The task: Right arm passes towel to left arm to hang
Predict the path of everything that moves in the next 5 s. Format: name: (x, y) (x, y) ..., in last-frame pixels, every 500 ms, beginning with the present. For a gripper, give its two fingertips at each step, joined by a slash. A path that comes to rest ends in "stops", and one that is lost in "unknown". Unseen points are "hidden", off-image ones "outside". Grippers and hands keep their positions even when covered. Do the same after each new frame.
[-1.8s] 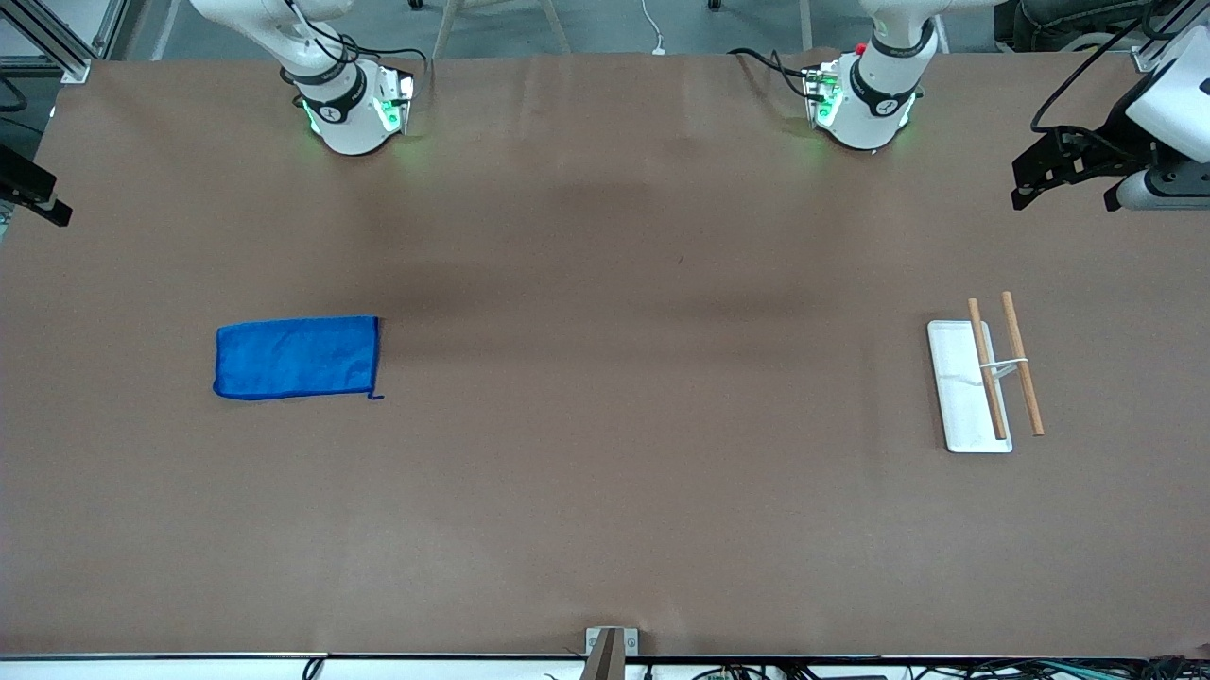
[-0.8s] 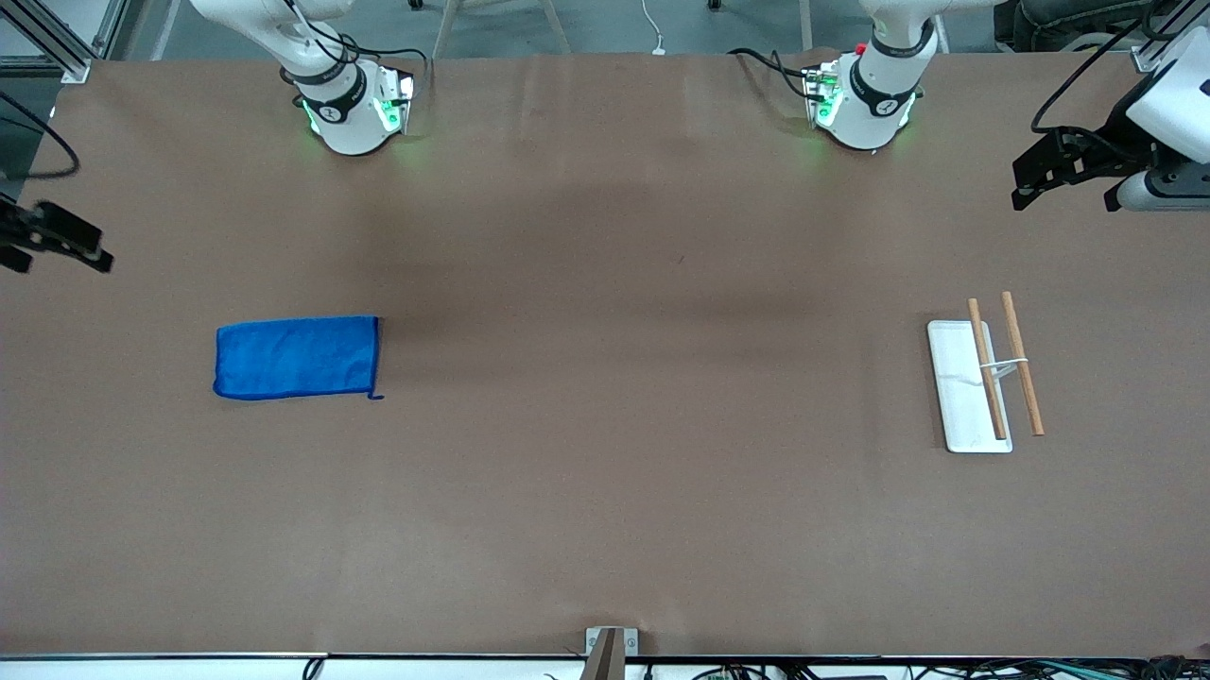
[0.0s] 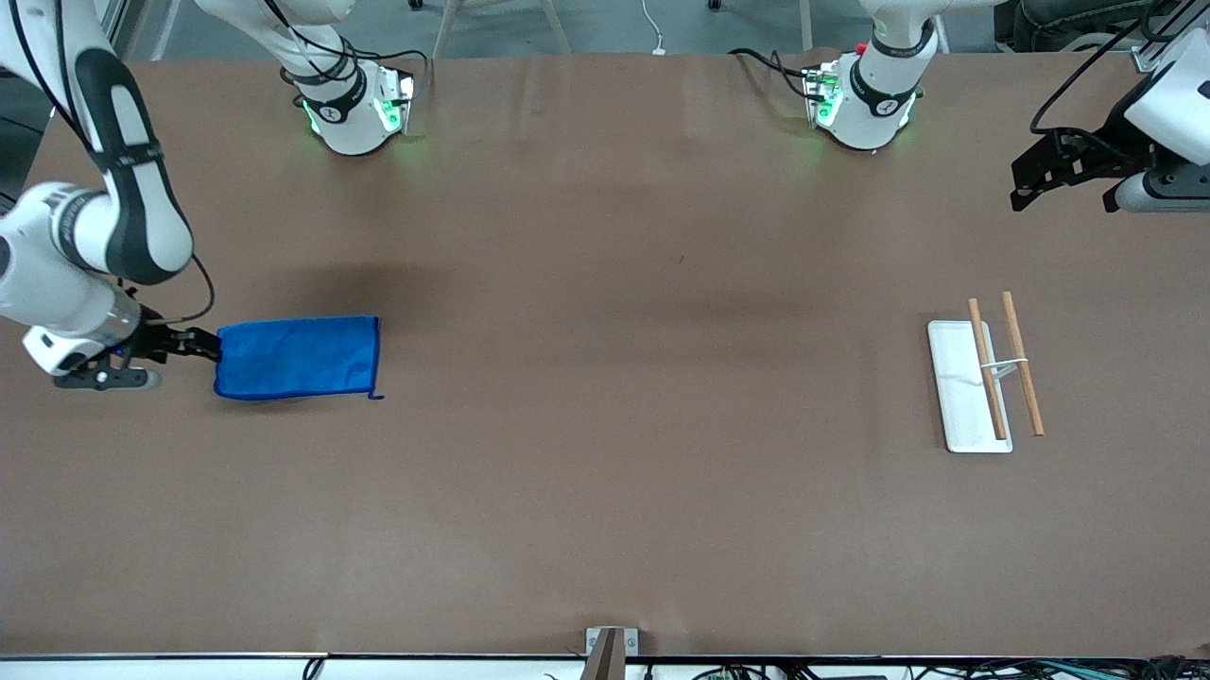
blue towel: (297, 357) (297, 357) (297, 357) (299, 357) (301, 357) (305, 356) (318, 353) (374, 346) (465, 319) (529, 270) (567, 223)
robot's left gripper: (1017, 205)/(1102, 205) (1016, 205)/(1100, 206) (1015, 204)/(1099, 206) (1013, 204)/(1098, 206) (1012, 204)/(1097, 206) (1012, 204)/(1096, 206) (1009, 206)/(1093, 208) (988, 217)/(1067, 222) (913, 188)/(970, 215) (847, 159)/(868, 218) (826, 188)/(800, 243)
robot's right gripper: (161, 357)/(212, 356) (212, 370)/(258, 368) (227, 372)/(268, 370) (235, 368)/(276, 364) (242, 367)/(274, 364) (257, 364)/(259, 363) (276, 352)/(278, 352) (346, 343)/(347, 343) (445, 305)/(447, 304) (513, 248)/(513, 246) (545, 208)/(544, 206)

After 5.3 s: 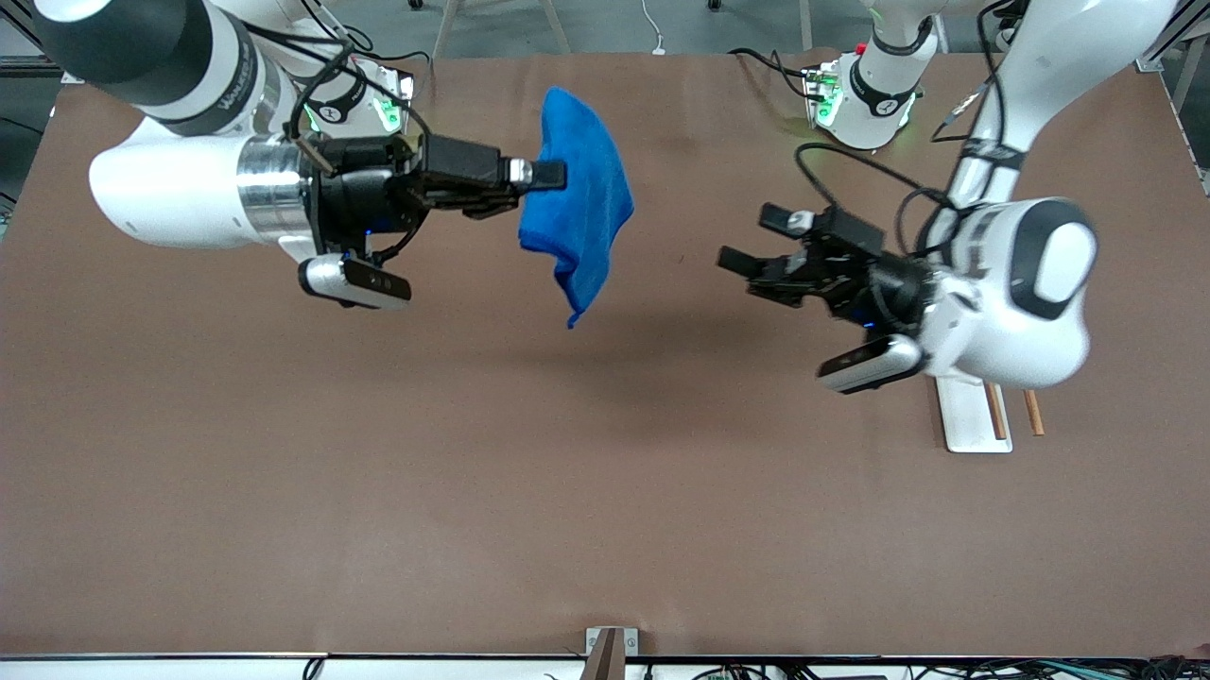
blue towel: (579, 198) (615, 181) (651, 163) (669, 167) (672, 189) (694, 248) (741, 321) (793, 345) (825, 354) (875, 368) (918, 366)
robot's left gripper: (759, 215)/(719, 252) (675, 235)/(631, 260) (687, 207)/(643, 230) (693, 207)/(680, 214) (710, 221)/(709, 222) (736, 233)/(735, 234) (771, 277)/(771, 278) (809, 318)/(809, 319) (855, 324)/(856, 325) (894, 334)/(895, 334) (948, 342)/(949, 343)
robot's right gripper: (569, 175)/(568, 173) (643, 97)/(642, 94) (663, 104)/(662, 101) (662, 113)/(662, 110) (657, 123)/(655, 111) (589, 241)/(584, 207) (482, 347)/(487, 345) (290, 353)/(319, 355) (105, 326)/(161, 333) (9, 241)/(82, 249) (14, 236)/(87, 244)

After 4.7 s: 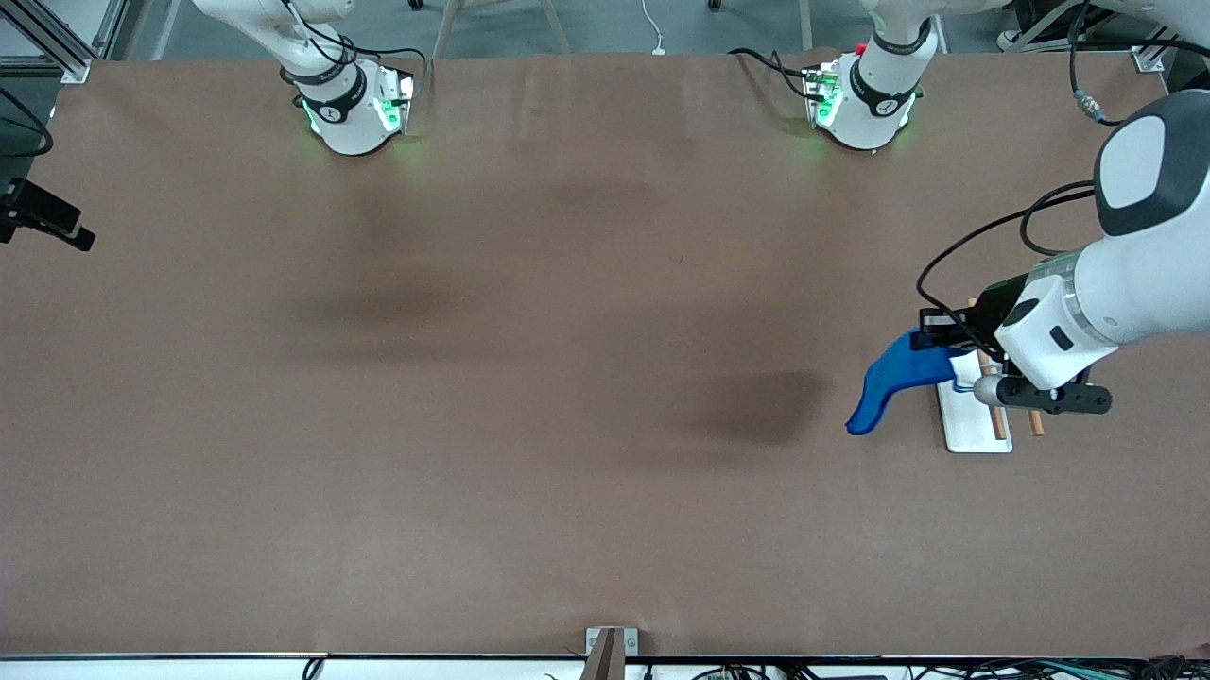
blue towel: (902, 372) (930, 362) (954, 353) (964, 353) (992, 350) (1008, 349) (1020, 350) (1028, 351) (1036, 353) (1028, 355) (988, 359)
robot's left gripper: (915, 342)/(917, 342) (952, 338)/(954, 339) (988, 325)/(990, 325) (1003, 326)/(1005, 325) (1033, 324)/(1034, 324) (1053, 326)/(1054, 326) (1075, 327)/(1076, 327) (1099, 340)/(1100, 340) (1109, 350)/(1111, 350) (1112, 349)/(1126, 351) (1117, 347)/(1179, 352)

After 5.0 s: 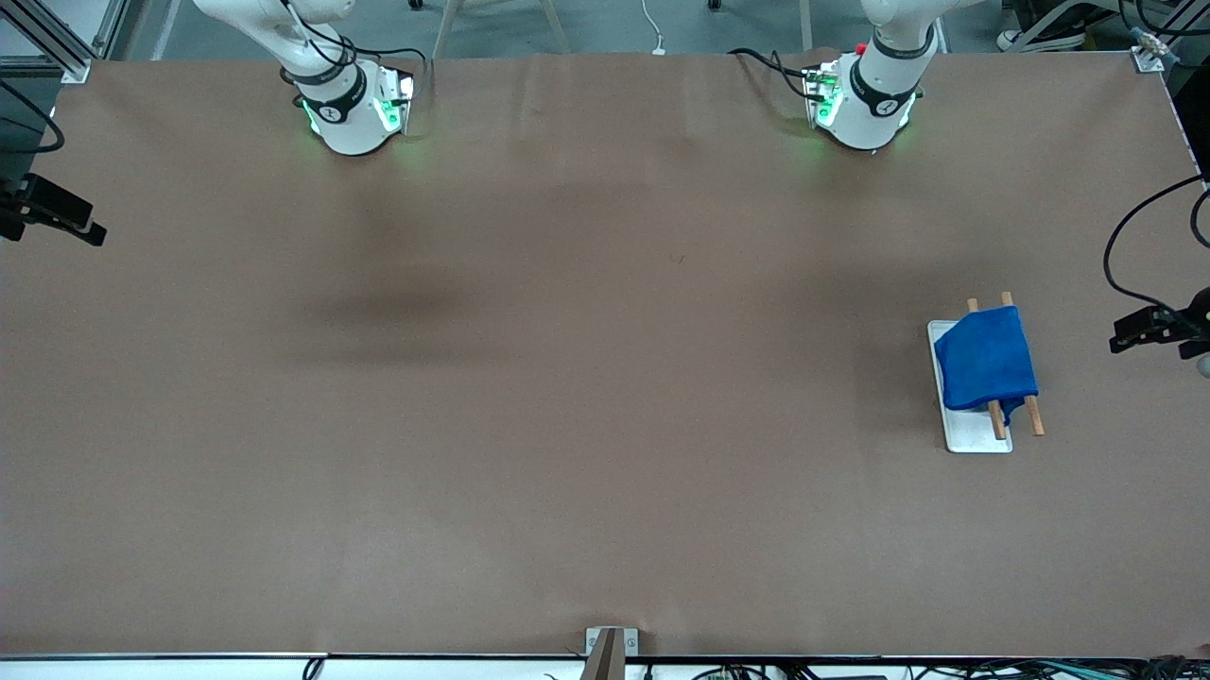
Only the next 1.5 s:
robot's left gripper: (1117, 347)/(1181, 352) (1128, 302)/(1208, 307) (1076, 283)/(1163, 296) (1029, 236)/(1114, 244)

